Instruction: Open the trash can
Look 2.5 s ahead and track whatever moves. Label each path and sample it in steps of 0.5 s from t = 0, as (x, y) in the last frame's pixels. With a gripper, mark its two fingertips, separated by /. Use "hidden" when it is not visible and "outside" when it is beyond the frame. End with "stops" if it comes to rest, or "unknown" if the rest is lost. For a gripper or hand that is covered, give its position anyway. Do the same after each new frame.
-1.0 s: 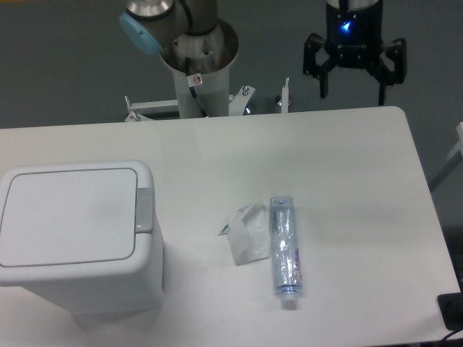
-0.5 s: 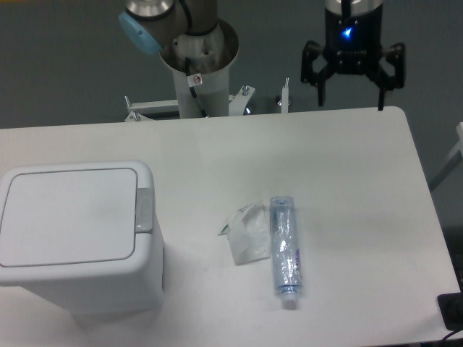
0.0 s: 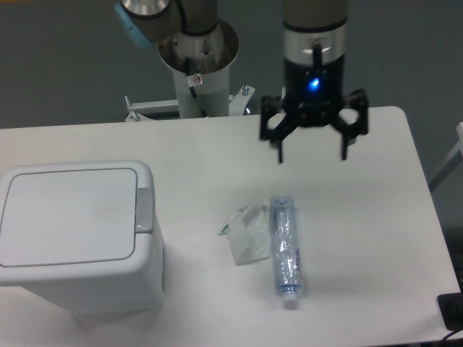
white trash can lid: (69, 216) (69, 216) (69, 216) (69, 216) (50, 209) (12, 194)
gripper: (343, 155)/(285, 157) (245, 203)/(191, 203) (219, 214)/(167, 214) (202, 218)/(149, 217) (203, 220)/(150, 220) (203, 222)/(150, 222)

